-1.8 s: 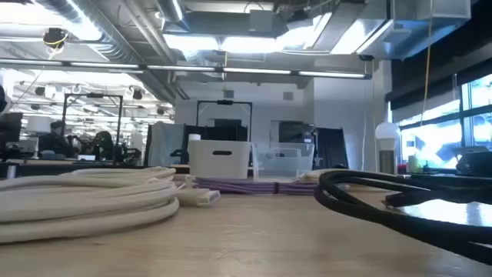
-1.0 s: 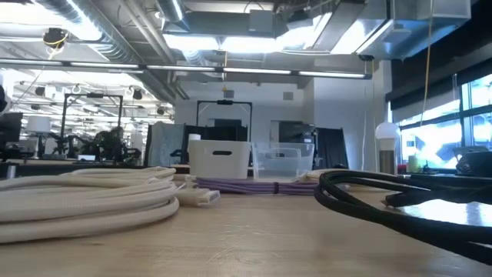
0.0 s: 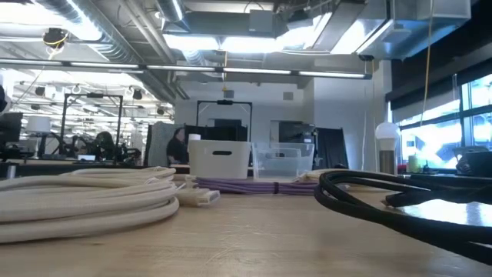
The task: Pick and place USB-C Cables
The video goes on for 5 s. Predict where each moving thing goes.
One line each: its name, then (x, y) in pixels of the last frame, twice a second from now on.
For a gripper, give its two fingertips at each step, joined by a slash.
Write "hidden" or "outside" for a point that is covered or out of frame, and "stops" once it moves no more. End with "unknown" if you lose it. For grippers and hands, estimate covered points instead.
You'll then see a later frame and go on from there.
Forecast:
small white cable bundle: hidden hidden hidden hidden hidden hidden (188, 85) (203, 101) (222, 120) hidden hidden
robot's left gripper: outside outside (130, 69)/(130, 69) (134, 145)/(136, 145) (129, 180)/(137, 181) (132, 169)/(133, 169) (192, 88)/(192, 88) (223, 83)/(223, 83) (224, 120)/(225, 119) (222, 150)/(222, 150) (222, 169)/(222, 169)
robot's right gripper: outside outside outside (330, 15)/(330, 17) (332, 17)/(331, 19) (332, 17)/(331, 19) (332, 17)/(331, 19) (331, 15)/(330, 17) (331, 15)/(330, 17) (335, 21)/(334, 24) (335, 22)/(334, 24)

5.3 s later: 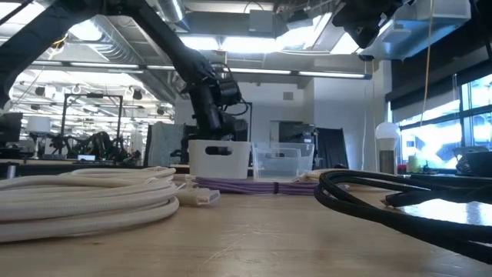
robot's left gripper: (221, 166)/(225, 165) (218, 124)/(224, 120) (159, 52)/(161, 45) (65, 80)/(72, 77) outside outside outside outside outside outside outside
robot's right gripper: (335, 22)/(334, 24) (336, 24)/(335, 26) (338, 25)/(337, 27) (347, 44)/(346, 45) (357, 55)/(356, 56) (359, 57)/(358, 58) (354, 52)/(353, 54) stops

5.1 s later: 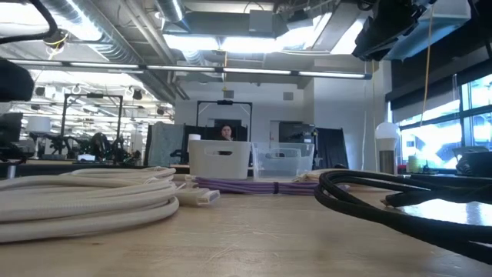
green cable bundle: hidden hidden hidden hidden (28, 144) (106, 105) (188, 82) (211, 103) (217, 136) (221, 148) (221, 150)
robot's left gripper: outside outside outside outside outside (142, 71)/(143, 70) (218, 60)/(219, 60) (224, 117)/(224, 117) (225, 141)/(226, 141) (224, 146)/(225, 146) (225, 141)/(226, 141)
robot's right gripper: (355, 54)/(355, 55) (356, 54)/(355, 55) (355, 53)/(354, 55) (356, 54)/(355, 55) (355, 53)/(354, 55) (347, 45)/(346, 46) (345, 43)/(345, 44) (341, 37)/(340, 39) stops

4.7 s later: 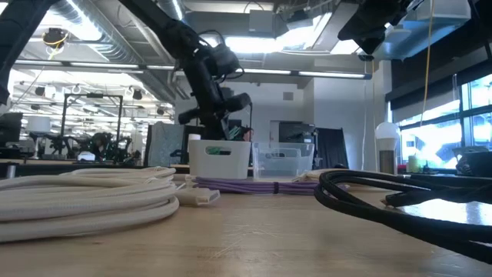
green cable bundle: (222, 144) (221, 154) hidden hidden hidden hidden hidden hidden hidden hidden hidden
purple cable bundle: (268, 186) (268, 186) (268, 186) (268, 186) (268, 186) (268, 186) (268, 186) (268, 186) (253, 151) (228, 91) (214, 68)
robot's left gripper: (226, 140)/(227, 140) (223, 149)/(224, 149) (223, 168)/(227, 168) (222, 142)/(233, 139) (228, 33)/(235, 24) (201, 54)/(201, 43) (236, 142)/(236, 138) (238, 177)/(237, 174) (234, 194)/(234, 194) (243, 49)/(243, 48) (215, 87)/(216, 87)
robot's right gripper: (340, 37)/(340, 39) (340, 37)/(340, 39) (340, 37)/(340, 39) (347, 44)/(346, 46) (377, 30)/(374, 33) (390, 41)/(387, 43) (402, 6)/(400, 9) (406, 12)/(404, 14) (401, 15)/(399, 17) (391, 18)/(390, 20) outside/(378, 2)

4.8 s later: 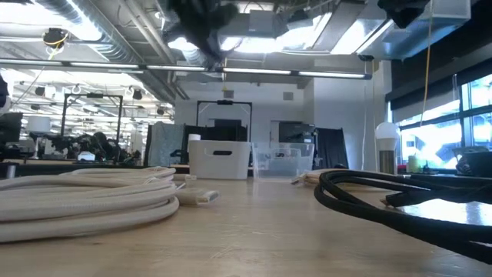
purple cable bundle: (214, 55) (214, 88) (215, 120) (216, 146) (218, 157) hidden hidden hidden hidden hidden hidden
robot's left gripper: (219, 61)/(220, 61) (217, 121)/(218, 121) (217, 138)/(218, 138) (210, 148)/(211, 148) (213, 167)/(217, 167) (212, 162)/(225, 158) (235, 54)/(243, 42) (202, 2)/outside outside outside outside
robot's right gripper: (381, 3)/(380, 5) (380, 0)/(379, 2) (384, 7)/(382, 9) (385, 9)/(383, 11) (386, 8)/(385, 10) (387, 9)/(385, 12) (400, 28)/(399, 30) outside outside outside/(489, 138) outside

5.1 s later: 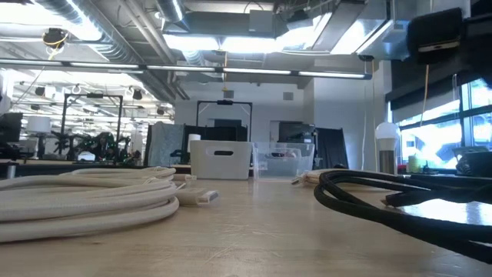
red cable bundle: hidden hidden hidden hidden (466, 23) hidden hidden hidden hidden hidden (242, 58)
robot's left gripper: outside outside outside (199, 9)/(203, 3) (202, 7)/(206, 3) outside outside outside outside outside (274, 17)/(275, 16)
robot's right gripper: outside outside outside outside (459, 38)/(455, 38) outside outside outside outside outside outside

